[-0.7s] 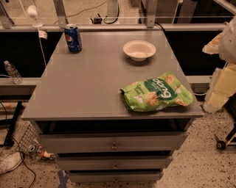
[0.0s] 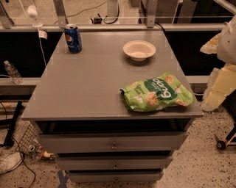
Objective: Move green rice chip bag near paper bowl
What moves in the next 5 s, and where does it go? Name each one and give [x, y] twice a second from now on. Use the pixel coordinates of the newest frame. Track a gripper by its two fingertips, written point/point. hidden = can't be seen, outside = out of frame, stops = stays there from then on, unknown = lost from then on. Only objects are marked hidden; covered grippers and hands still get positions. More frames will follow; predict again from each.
green rice chip bag: [157, 93] [157, 93] [157, 93] [156, 94] [155, 94] [160, 84] [167, 78] [171, 74] [176, 69] [179, 65] [177, 62]
robot gripper: [205, 109]/[201, 50] [188, 109]/[183, 59] [171, 109]/[166, 67] [162, 104]/[158, 74] [157, 100]/[154, 80] [163, 85]/[163, 72] [170, 77]/[170, 64] [173, 73]/[174, 59] [177, 68]/[178, 56] [180, 64]/[181, 53] [178, 61]/[179, 51]

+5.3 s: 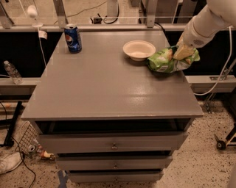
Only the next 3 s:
green rice chip bag: [173, 59] [166, 57] [159, 55] [157, 56] [155, 56] [153, 56] [152, 56]
white paper bowl: [139, 50] [136, 48] [133, 46] [132, 45] stops
robot gripper: [174, 58]/[175, 48] [168, 55]/[169, 45] [161, 54]/[162, 44] [159, 55]/[159, 44] [156, 56]/[157, 44] [158, 59]/[159, 39] [166, 66]/[169, 24]

